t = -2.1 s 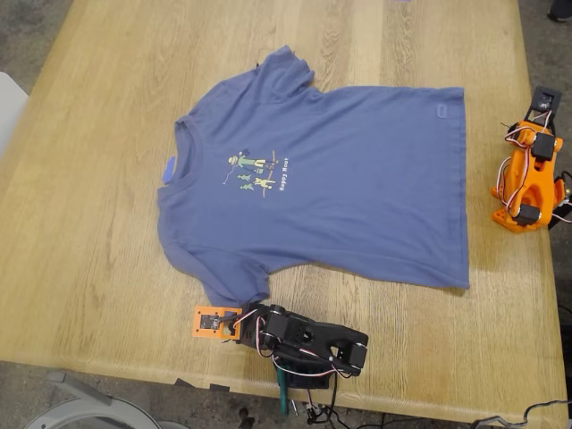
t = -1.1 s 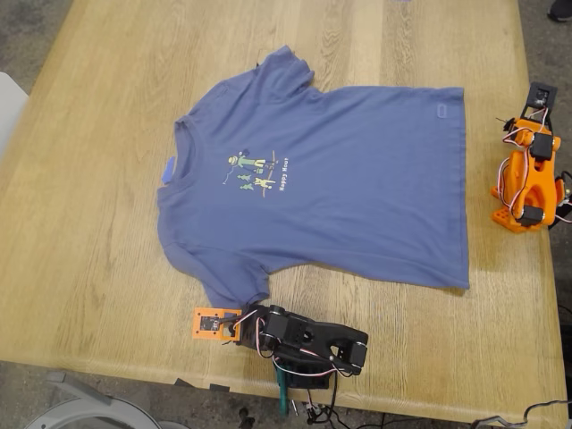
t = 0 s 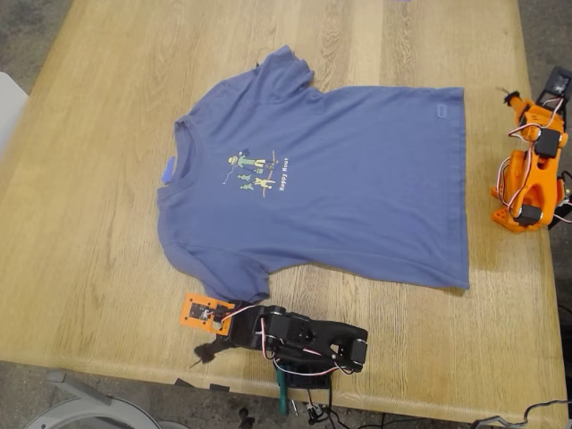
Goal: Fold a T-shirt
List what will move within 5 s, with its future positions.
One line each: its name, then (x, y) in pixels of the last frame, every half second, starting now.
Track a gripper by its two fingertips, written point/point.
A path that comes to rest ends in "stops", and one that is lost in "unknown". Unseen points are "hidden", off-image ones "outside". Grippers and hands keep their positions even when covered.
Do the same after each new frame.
left gripper: (198, 357)/(206, 321) (189, 347)/(217, 290) (206, 327)/(234, 270) (202, 281)/(238, 229) (192, 249)/(226, 201) (174, 236)/(206, 192) (160, 233)/(190, 192) (150, 228)/(179, 190) (146, 229)/(172, 194) (159, 219)/(173, 197) (169, 211)/(175, 201)
right gripper: (507, 97)/(529, 100) (484, 93)/(522, 95) (478, 120)/(514, 110) (463, 122)/(487, 103) (416, 146)/(427, 120) (374, 166)/(378, 138) (348, 182)/(350, 154) (335, 197)/(337, 168) (345, 211)/(345, 182) (356, 215)/(356, 186) (351, 220)/(351, 192)

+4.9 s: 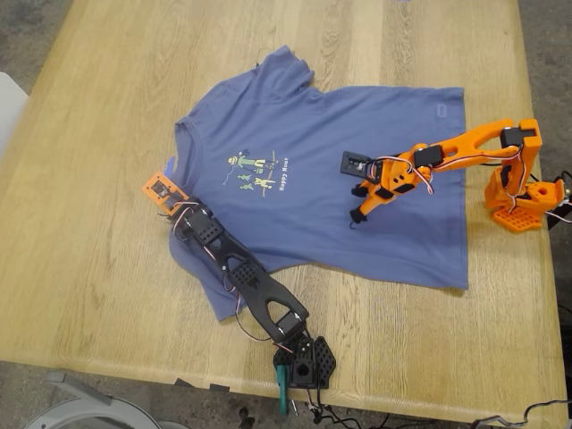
blue T-shirt: (317, 181) (317, 181) (318, 181) (317, 179) (318, 177) (320, 172) (327, 161) (342, 151) (354, 148) stops
left gripper: (168, 211)/(174, 201) (171, 211)/(176, 201) (173, 211)/(178, 201) (184, 206)/(189, 197) (200, 195)/(206, 189) (221, 180)/(228, 174) (263, 162)/(271, 159) (333, 157)/(341, 156) (386, 163)/(394, 165) (406, 174)/(413, 178) (409, 183)/(415, 187)
right gripper: (352, 219)/(352, 191) (348, 223)/(349, 197) (345, 226)/(346, 198) (335, 222)/(337, 198) (330, 212)/(332, 198) (330, 198)/(331, 191) (337, 164)/(338, 158) (343, 143)/(344, 137) (351, 128)/(352, 122) (360, 120)/(361, 114) (363, 120)/(364, 114)

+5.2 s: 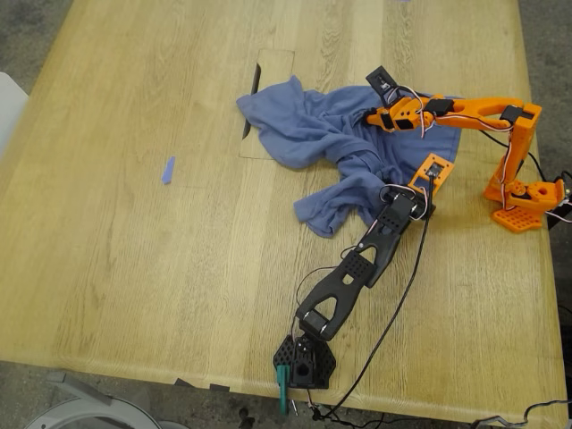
blue T-shirt: (353, 145) (354, 146) (352, 144) (350, 143) (340, 138) (330, 132) (328, 133) (339, 137) (372, 137) (402, 129) (423, 130)
left gripper: (410, 187)/(416, 191) (407, 192)/(413, 198) (393, 185)/(399, 190) (380, 179)/(387, 183) (349, 162)/(357, 165) (319, 137)/(327, 140) (309, 112)/(317, 114) (311, 93)/(321, 97) (334, 88)/(347, 93) (356, 89)/(372, 97) (370, 102)/(389, 112)
right gripper: (365, 121)/(366, 114) (364, 122)/(365, 115) (365, 122)/(366, 115) (365, 119)/(366, 113) (364, 115)/(365, 109) (365, 104)/(367, 97) (378, 80)/(381, 72) (405, 60)/(410, 51) (435, 50)/(442, 39) (467, 31)/(475, 21) (487, 23)/(495, 11)

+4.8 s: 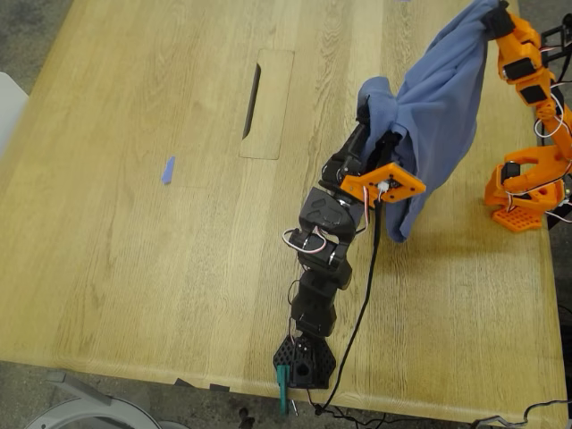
blue T-shirt: (420, 124) (428, 138) (434, 154) (425, 172) (398, 193) (372, 211) (352, 215) (339, 208) (327, 200) (315, 184) (303, 168)
left gripper: (366, 95)/(384, 104) (378, 114)/(397, 124) (399, 135)/(417, 148) (397, 164)/(413, 178) (352, 189)/(367, 198) (321, 204)/(332, 208) (288, 202)/(298, 204) (260, 195)/(270, 194) (231, 187)/(241, 184) (224, 167)/(234, 164) (216, 147)/(226, 144)
right gripper: (485, 20)/(493, 9) (490, 27)/(498, 15) (490, 40)/(499, 27) (471, 67)/(478, 52) (451, 100)/(455, 87) (410, 124)/(412, 112) (363, 125)/(365, 114) (332, 120)/(334, 110) (300, 114)/(303, 106) (300, 98)/(304, 90) (300, 81)/(305, 74)

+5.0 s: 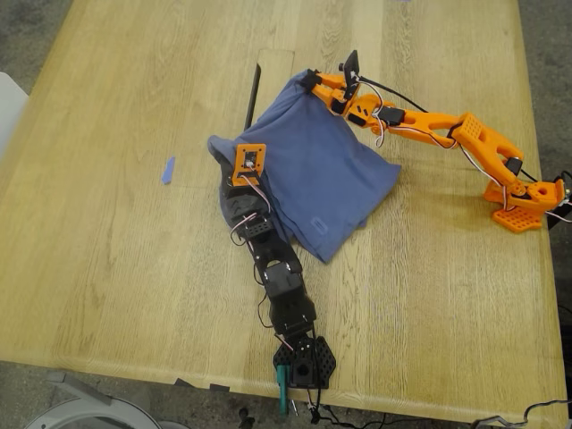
blue T-shirt: (303, 168) (299, 158) (298, 156) (304, 168) (306, 180) (304, 186) (308, 189) (308, 192) stops
left gripper: (216, 147)/(226, 144) (213, 140)/(224, 138) (213, 139)/(223, 137) (233, 157)/(242, 155) (251, 180)/(260, 178) (267, 201)/(276, 199) (290, 208)/(299, 208) (297, 215)/(306, 216) (299, 215)/(308, 216) (301, 216)/(310, 217) (303, 218)/(312, 220)
right gripper: (300, 81)/(305, 74) (301, 66)/(306, 59) (303, 65)/(308, 58) (319, 85)/(321, 78) (339, 102)/(341, 95) (356, 114)/(358, 107) (342, 123)/(346, 111) (313, 123)/(323, 102) (298, 128)/(307, 112) (294, 131)/(303, 122) (290, 136)/(300, 126)

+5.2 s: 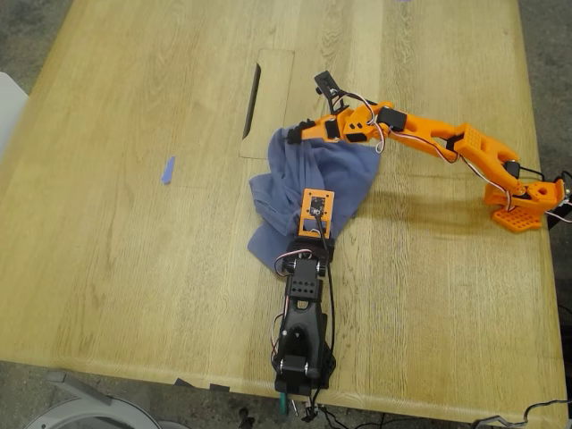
blue T-shirt: (309, 196) (309, 196) (309, 199) (313, 202) (315, 203) (315, 204) (316, 204) stops
left gripper: (304, 219)/(313, 221) (305, 220)/(314, 221) (307, 220)/(316, 222) (314, 225)/(323, 227) (317, 230)/(326, 233) (315, 235)/(326, 237) (311, 241)/(326, 243) (302, 249)/(327, 248) (292, 258)/(327, 254) (278, 267)/(323, 258) (260, 275)/(314, 259)
right gripper: (288, 138)/(299, 127) (287, 141)/(298, 130) (295, 147)/(302, 139) (318, 149)/(322, 143) (340, 153)/(342, 147) (358, 162)/(357, 156) (369, 168)/(367, 162) (372, 170)/(371, 164) (375, 171)/(376, 165) (377, 170)/(378, 164) (377, 165)/(378, 159)

